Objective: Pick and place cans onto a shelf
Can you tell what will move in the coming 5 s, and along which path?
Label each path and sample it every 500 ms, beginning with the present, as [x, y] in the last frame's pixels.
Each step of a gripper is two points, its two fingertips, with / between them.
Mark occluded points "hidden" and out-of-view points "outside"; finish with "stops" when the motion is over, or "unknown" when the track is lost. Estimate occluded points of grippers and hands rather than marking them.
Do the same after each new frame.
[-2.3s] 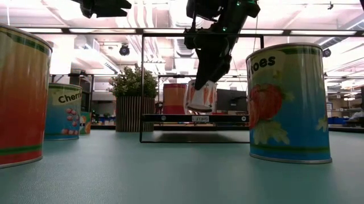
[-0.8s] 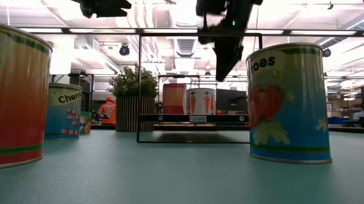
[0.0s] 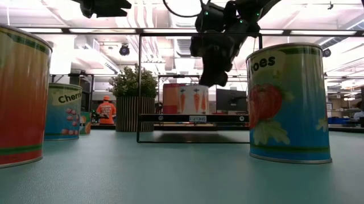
robot's left gripper: [126, 13]/[130, 6] [127, 18]/[130, 11] [148, 20]/[146, 18] [168, 46]/[168, 46] [180, 69]/[180, 69] [183, 79]/[183, 79] [182, 86]/[182, 86] [181, 84]/[181, 84] [184, 78]/[184, 78] [183, 51]/[183, 51] [168, 6]/[168, 6]
robot's right gripper: [200, 90]/[200, 90] [197, 56]/[197, 56] [213, 20]/[213, 20] [220, 23]/[220, 23] [223, 27]/[223, 27] [223, 27]/[223, 27] [223, 27]/[223, 27] [223, 27]/[223, 27] [223, 28]/[223, 28] [231, 54]/[231, 54] [226, 67]/[226, 67]

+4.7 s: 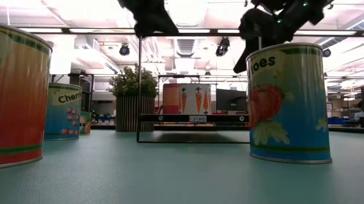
white can with carrot pictures: [195, 100] [195, 100] [195, 100] [195, 100] [181, 100] [172, 99] stops
robot's left gripper: [176, 30]/[176, 30] outside outside outside outside outside outside outside stops
robot's right gripper: [234, 70]/[234, 70] [229, 65]/[229, 65] [219, 82]/[219, 82] [220, 88]/[220, 88] [193, 87]/[193, 87] [191, 64]/[191, 64] [203, 41]/[203, 41] [214, 55]/[214, 55] [199, 90]/[199, 90] [186, 90]/[186, 90] [193, 89]/[193, 89]

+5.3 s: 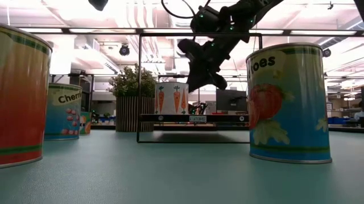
blue and yellow cherries can: [61, 112] [61, 112] [61, 112] [61, 112] [61, 112] [61, 112] [61, 112] [60, 112] [84, 95] [124, 68] [164, 40]
robot's left gripper: outside outside outside [77, 56]/[77, 56] [52, 71]/[52, 65] [55, 82]/[66, 75] [56, 89]/[67, 85] [56, 94]/[65, 95] [54, 79]/[60, 79] [118, 15]/[126, 5] [163, 8]/[170, 2]
robot's right gripper: [186, 91]/[186, 91] [187, 80]/[187, 80] [197, 39]/[197, 39] [214, 24]/[214, 24] [217, 21]/[217, 21] [217, 23]/[217, 23] [219, 25]/[219, 25] [219, 25]/[219, 25] [219, 25]/[219, 25] [224, 29]/[224, 29] [242, 23]/[242, 23]

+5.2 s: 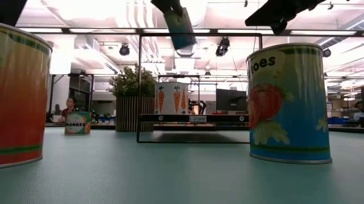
blue and yellow cherries can: [180, 29] [192, 62] [198, 83] [199, 91] [199, 92] [200, 92] [198, 100] stops
robot's left gripper: [172, 19]/[180, 15] [186, 54]/[194, 52] [192, 70]/[200, 70] [194, 77]/[202, 78] [194, 78]/[202, 79] [194, 78]/[202, 79] [198, 69]/[207, 69] [197, 4]/outside [155, 0]/outside [129, 2]/outside outside
robot's right gripper: [245, 22]/[245, 22] [245, 23]/[245, 23] [245, 23]/[245, 23] [245, 24]/[245, 24] [245, 24]/[245, 24] [245, 24]/[245, 24] [245, 24]/[245, 24] [245, 24]/[245, 24] [234, 37]/[234, 37] [209, 56]/[209, 56] [194, 76]/[194, 76]

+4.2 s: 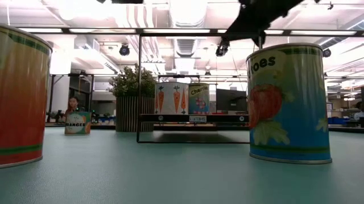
robot's right gripper: [222, 39]/[222, 39] [203, 66]/[203, 66] [193, 79]/[193, 79] [190, 86]/[190, 86] [196, 88]/[196, 88] [209, 77]/[209, 77] [212, 91]/[212, 91] [196, 80]/[196, 80] [193, 89]/[193, 89] [198, 90]/[198, 90] [213, 79]/[213, 79]

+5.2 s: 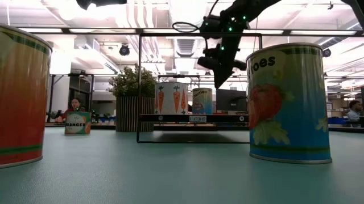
blue and yellow cherries can: [202, 102] [199, 102] [198, 101] [197, 102] [195, 102] stops
robot's right gripper: [217, 86]/[217, 86] [213, 90]/[213, 90] [203, 82]/[203, 82] [196, 86]/[196, 86] [194, 91]/[194, 91] [192, 92]/[192, 92] [191, 90]/[191, 90] [191, 88]/[191, 88] [192, 90]/[192, 90] [192, 85]/[192, 85] [193, 90]/[193, 90]

